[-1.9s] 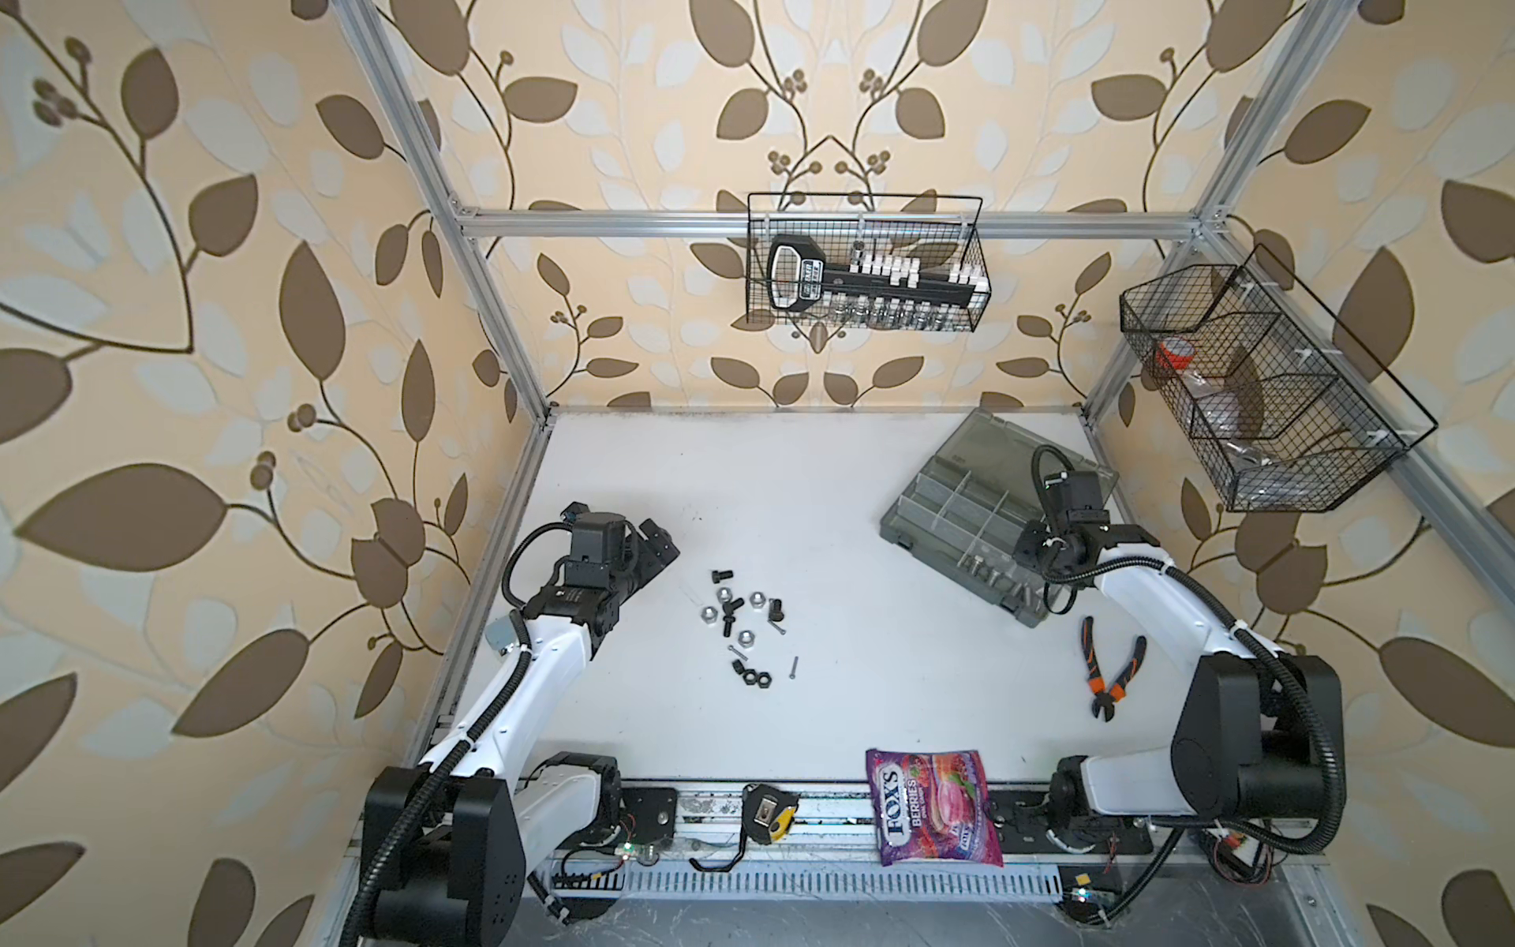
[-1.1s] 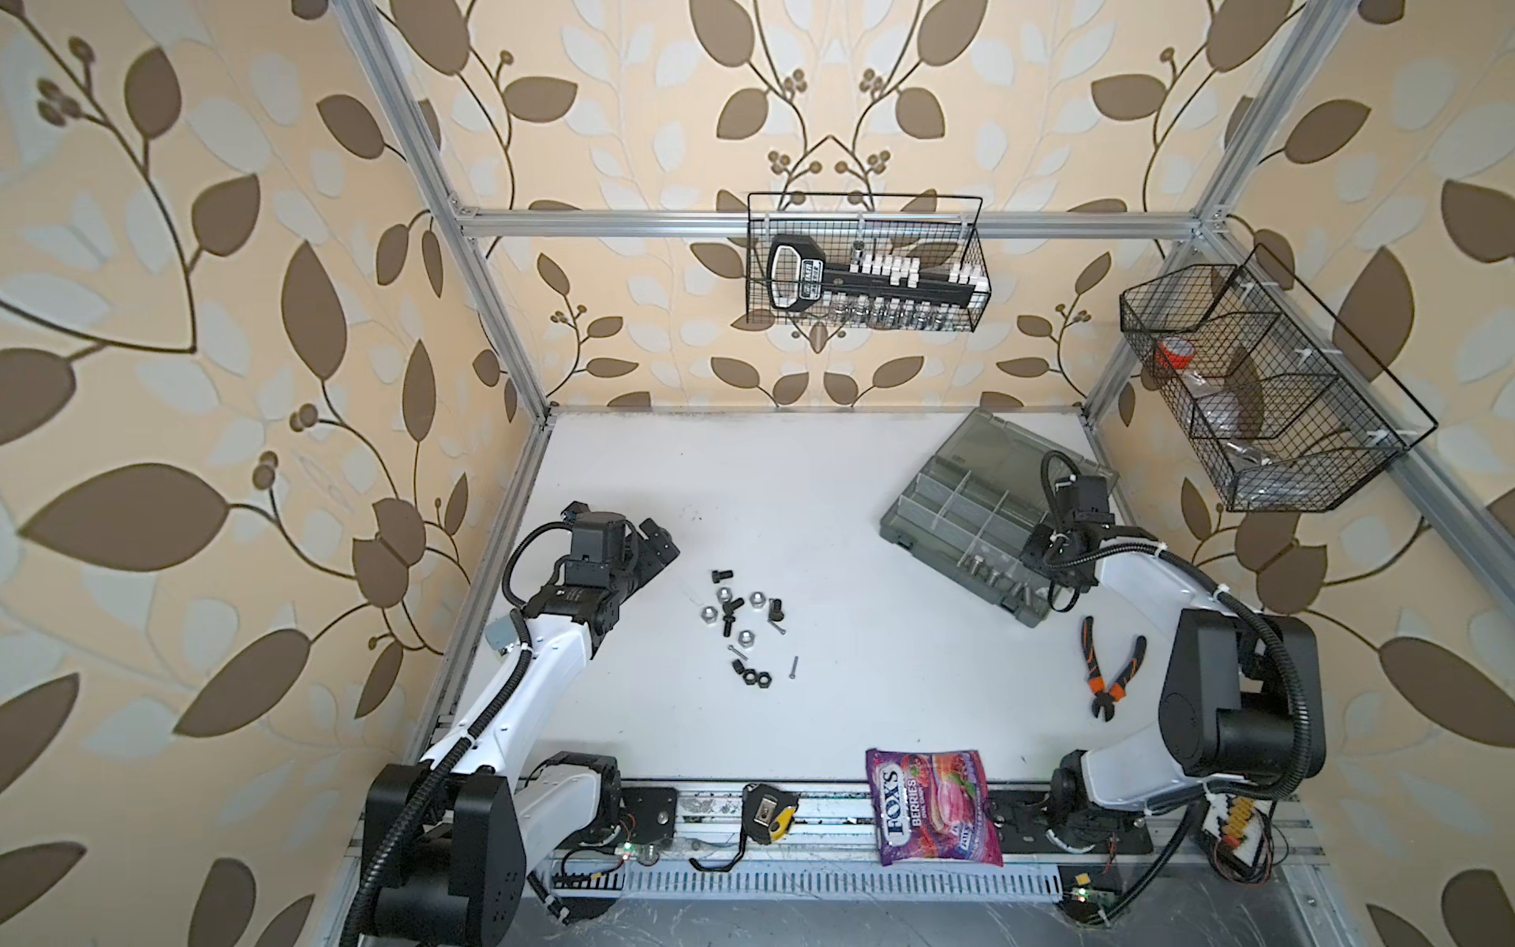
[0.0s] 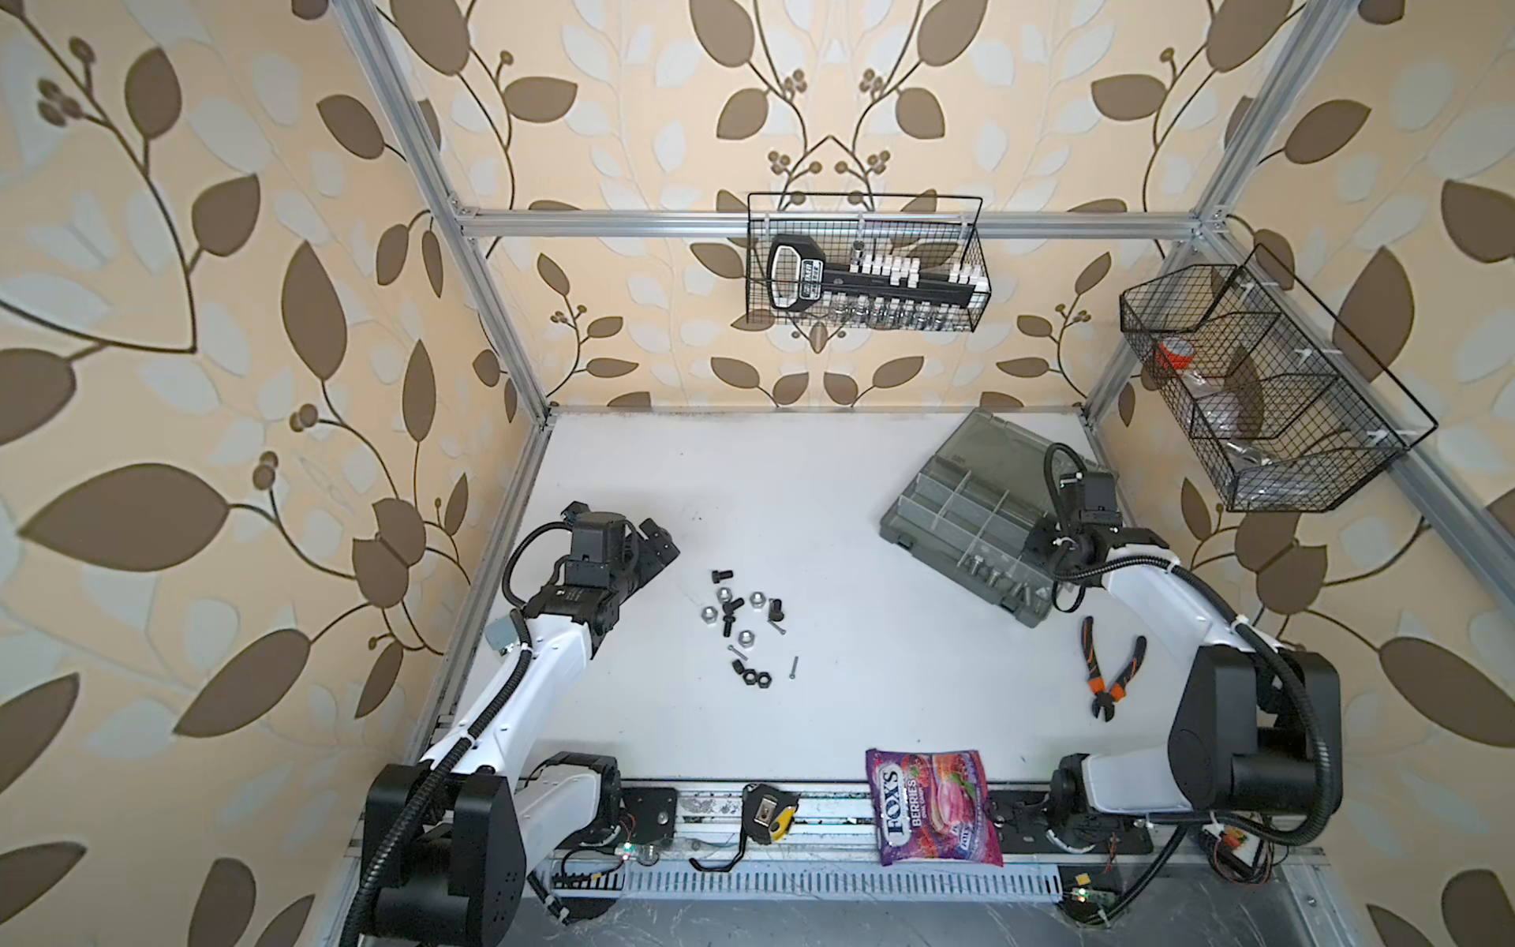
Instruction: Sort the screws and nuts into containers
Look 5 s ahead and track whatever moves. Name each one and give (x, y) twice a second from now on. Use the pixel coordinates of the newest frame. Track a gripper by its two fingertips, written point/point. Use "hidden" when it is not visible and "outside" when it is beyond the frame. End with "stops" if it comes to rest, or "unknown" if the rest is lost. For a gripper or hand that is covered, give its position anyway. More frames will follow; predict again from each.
robot's right gripper: (1032, 547)/(1056, 558) (873, 577)/(898, 573) (771, 643)/(792, 628) (761, 692)/(779, 670) (759, 690)/(775, 671) (761, 684)/(770, 673) (766, 677)/(774, 667) (861, 577)/(872, 573) (1020, 550)/(1032, 554) (1046, 545)/(1057, 551) (1036, 556)/(1050, 563)

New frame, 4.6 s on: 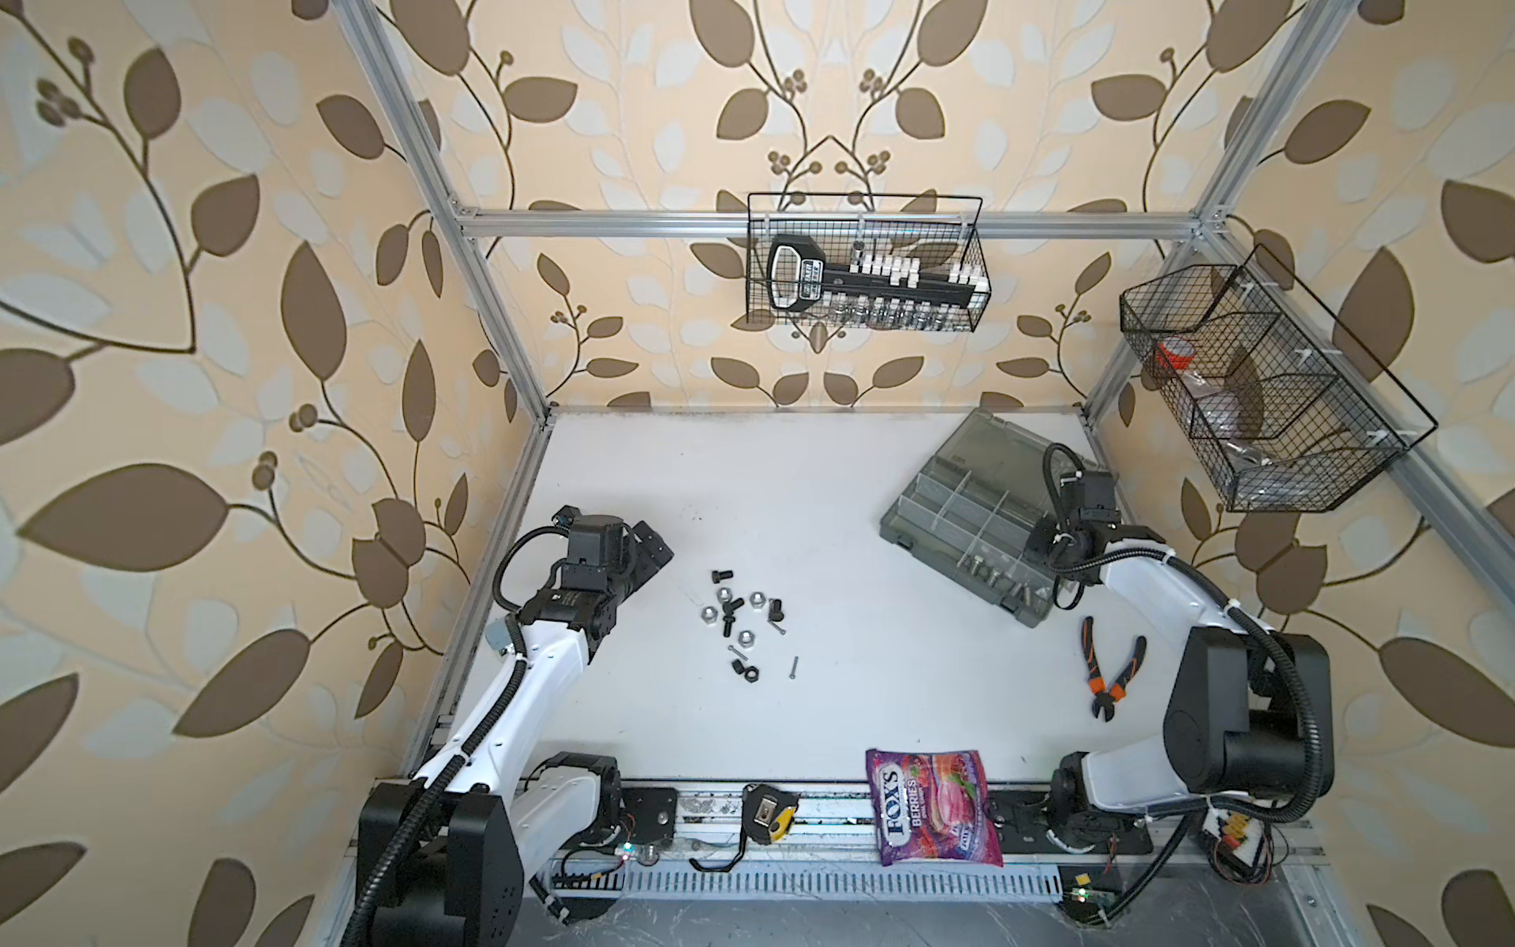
robot's right gripper: (1042, 551)/(1053, 556) (1033, 554)/(1053, 563) (1029, 534)/(1055, 546) (868, 573)/(893, 568) (765, 663)/(784, 643) (751, 683)/(769, 660) (747, 688)/(765, 665) (744, 682)/(757, 666) (748, 677)/(755, 668) (776, 648)/(784, 640) (927, 570)/(938, 571)

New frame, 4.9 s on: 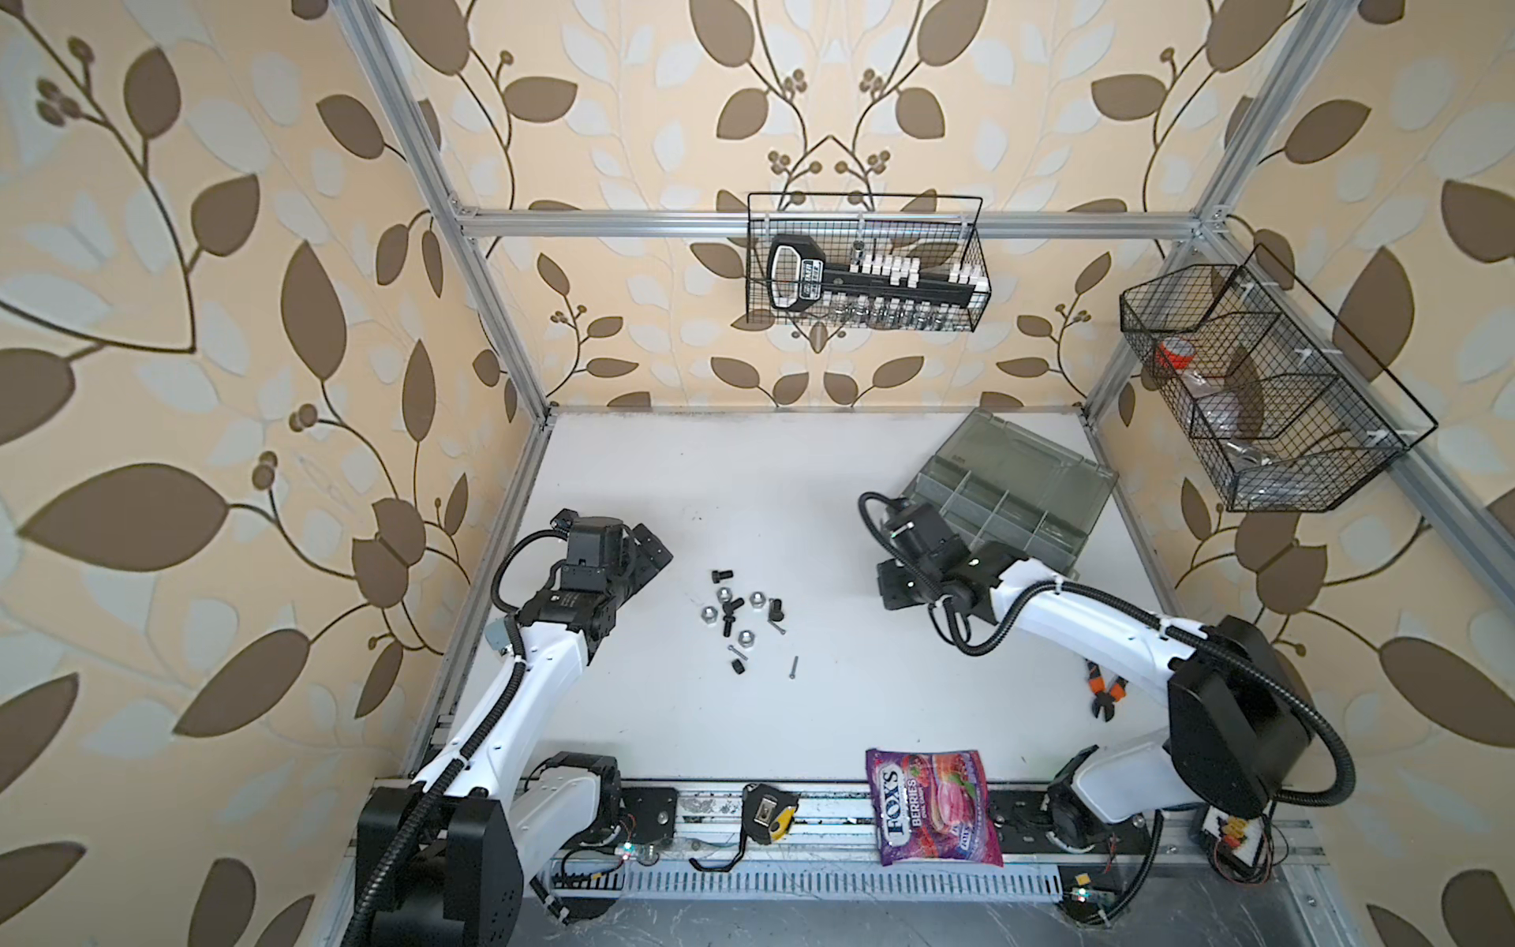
robot's right gripper: (884, 582)/(894, 580) (1012, 560)/(1023, 565) (1031, 554)/(1042, 559) (1032, 551)/(1053, 562) (1025, 526)/(1048, 537) (844, 599)/(866, 593) (753, 670)/(771, 653) (728, 671)/(745, 654) (731, 673)/(742, 661) (737, 659)/(742, 655) (874, 561)/(880, 561)

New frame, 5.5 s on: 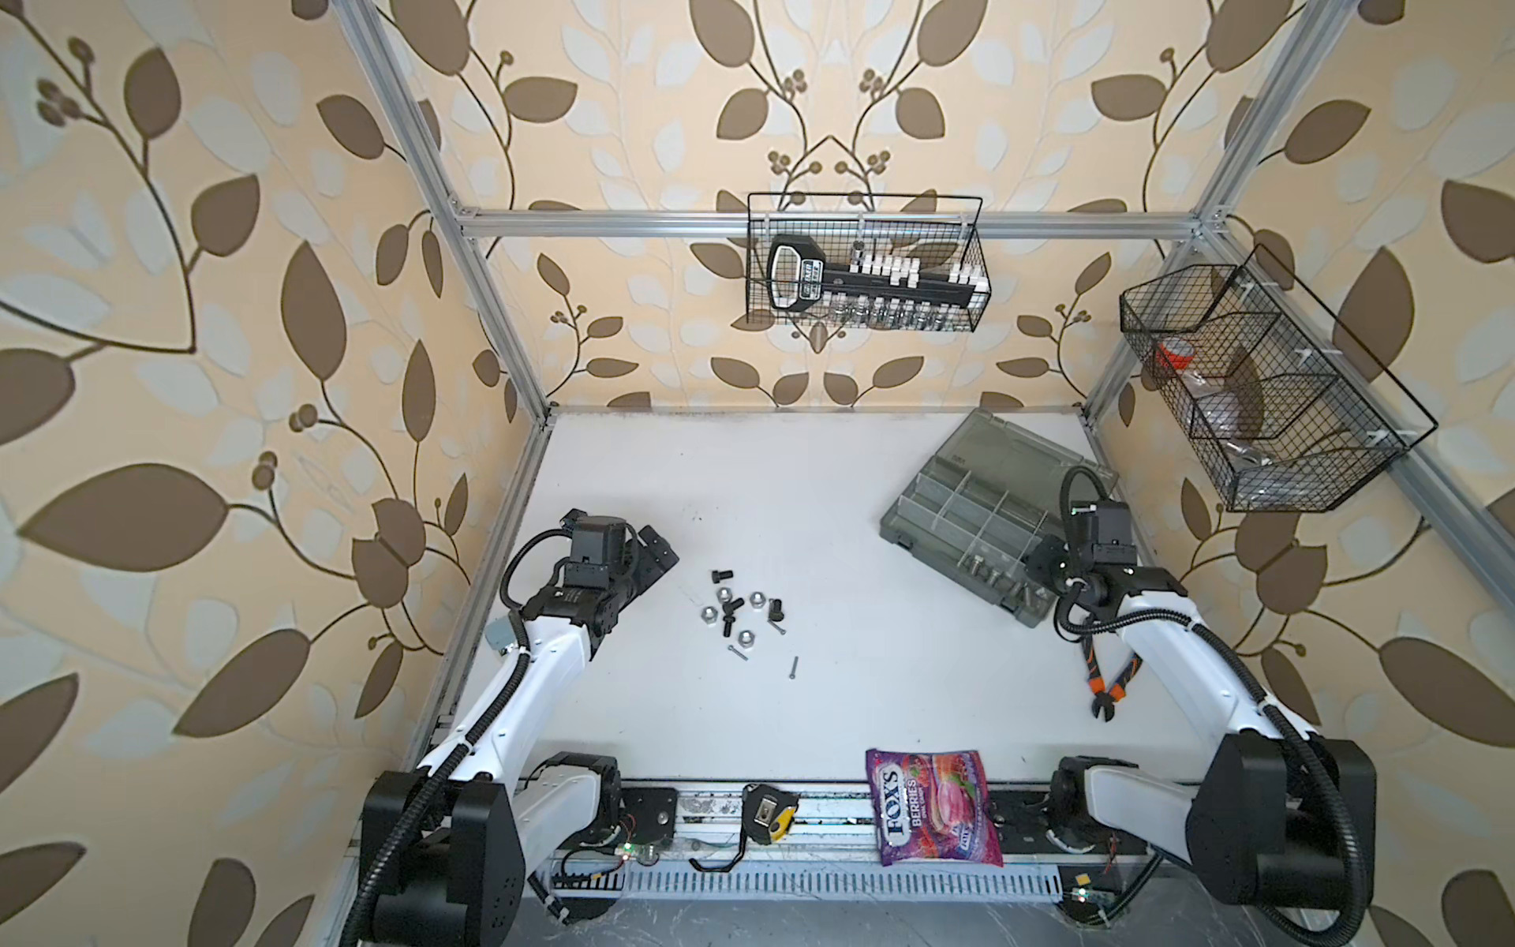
robot's left gripper: (620, 583)/(664, 544) (623, 580)/(667, 541) (629, 576)/(673, 539) (669, 588)/(709, 568) (715, 614)/(737, 610) (724, 626)/(737, 624) (725, 629)/(736, 627) (726, 626)/(732, 626) (755, 578)/(760, 577) (864, 529)/(869, 530) (916, 522)/(921, 522)
robot's right gripper: (1041, 563)/(1047, 567) (1053, 562)/(1058, 566) (1043, 557)/(1061, 569) (1045, 536)/(1073, 553) (1043, 505)/(1098, 537) stops

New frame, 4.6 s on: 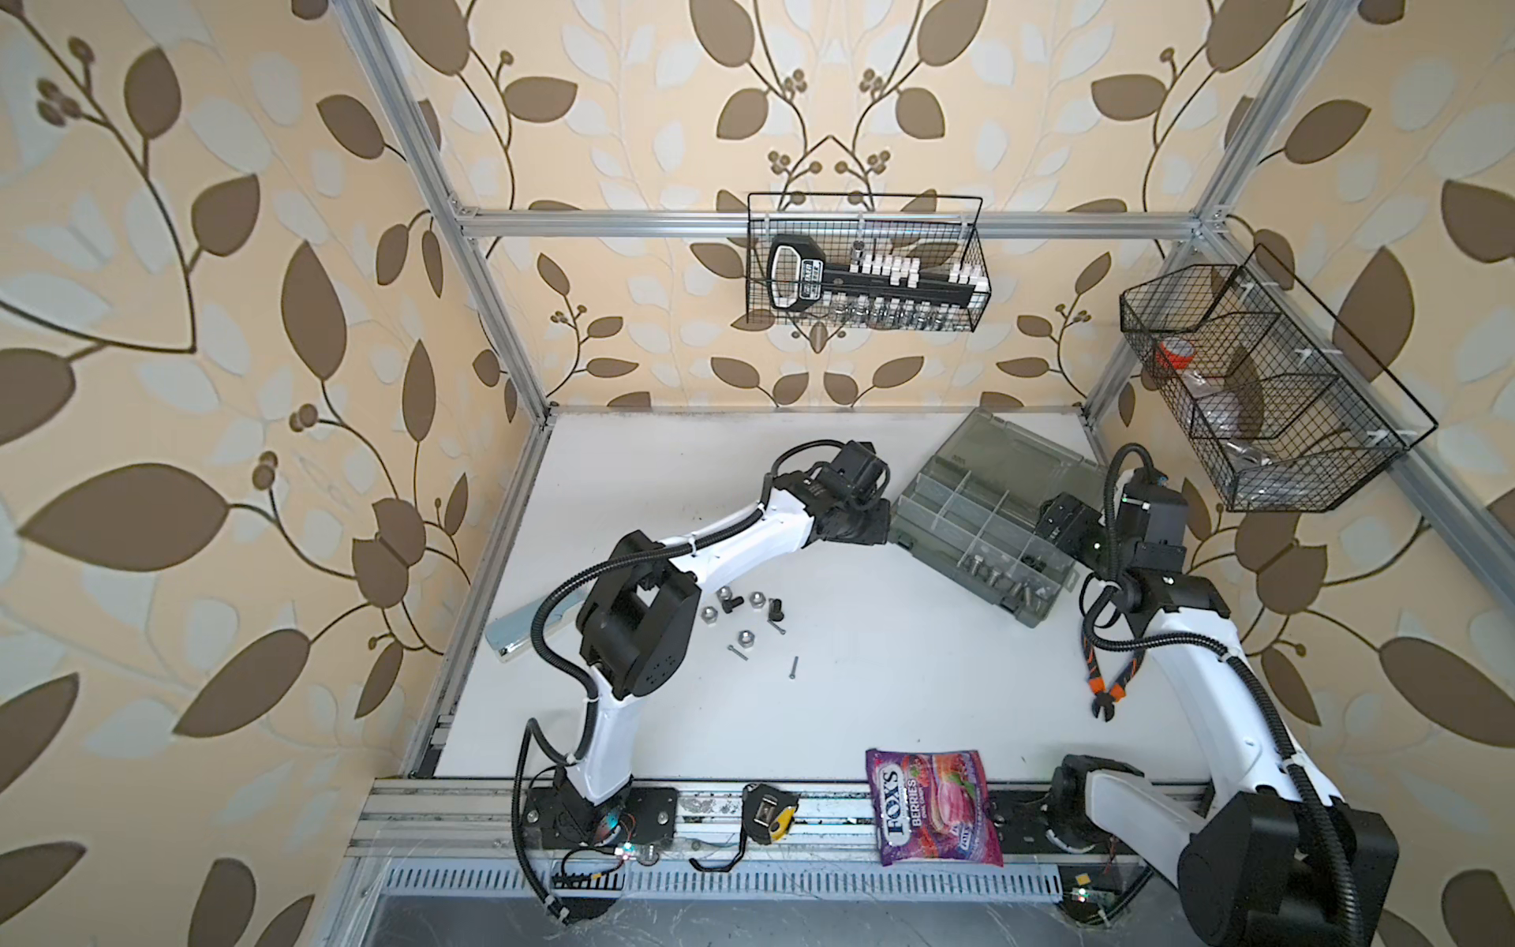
robot's left gripper: (875, 527)/(880, 527) (919, 520)/(923, 521) (926, 525)/(930, 526) (923, 528)/(935, 530) (854, 534)/(884, 539) (772, 579)/(797, 582) (775, 594)/(787, 596) (776, 601)/(787, 602) (778, 604)/(786, 604) stops

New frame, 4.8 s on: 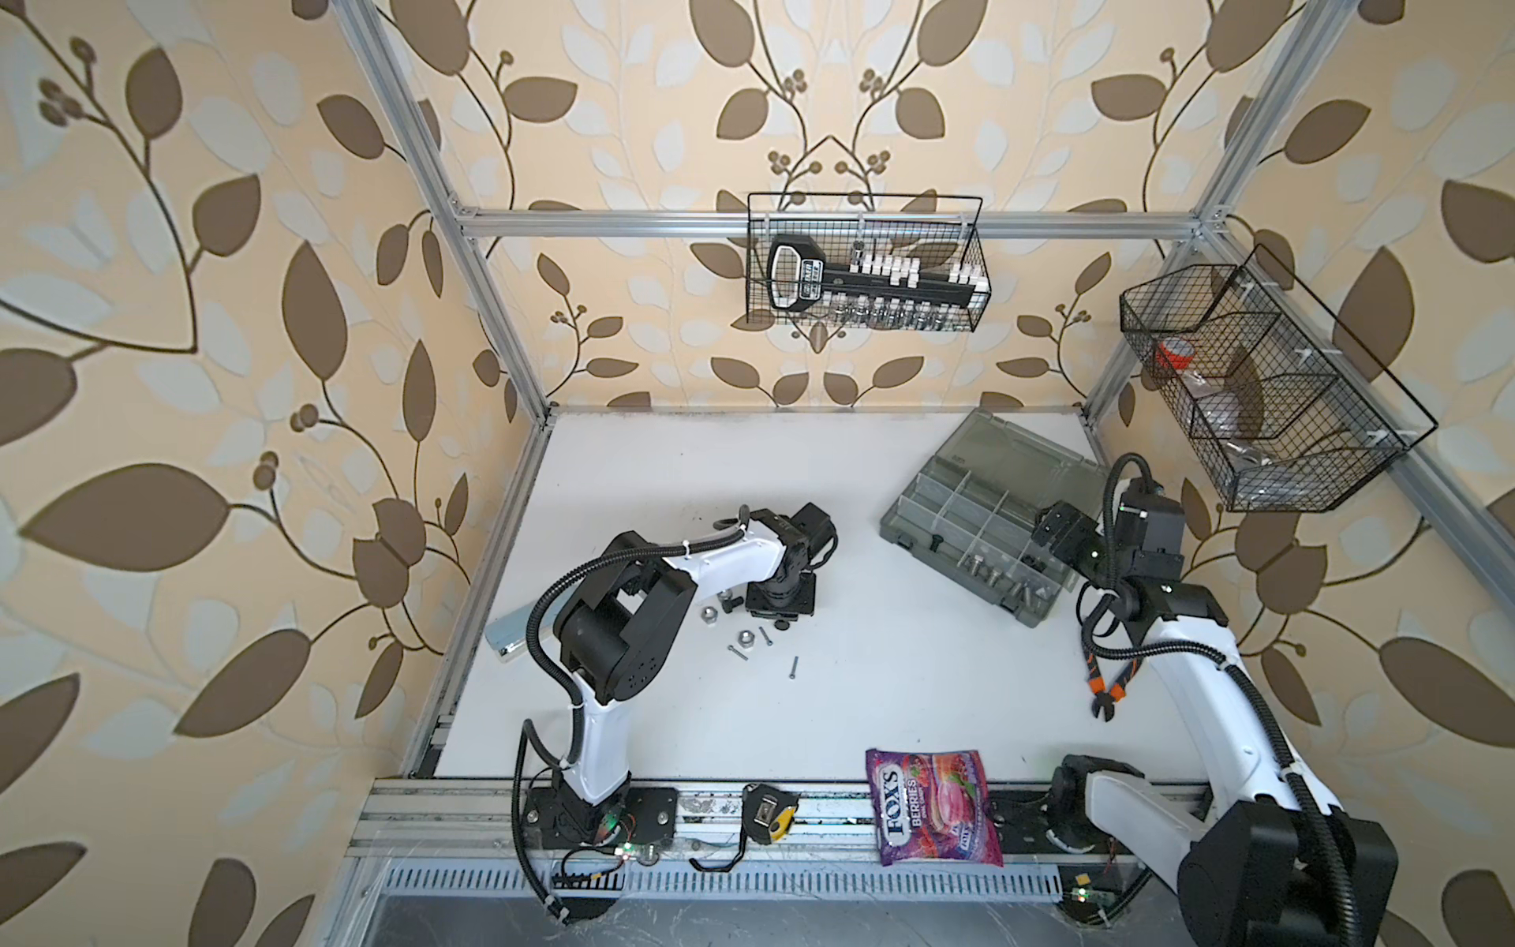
black bolt: (784, 618) (795, 604) hidden hidden hidden hidden hidden hidden (916, 521) stops
robot's left gripper: (783, 615)/(789, 616) (795, 598)/(802, 599) (868, 532)/(874, 532) (920, 506)/(926, 506) (923, 513)/(928, 513) (918, 513)/(934, 513) (868, 506)/(897, 506) (733, 552)/(767, 547) (718, 590)/(748, 590) (727, 598)/(753, 600) (729, 604)/(752, 606)

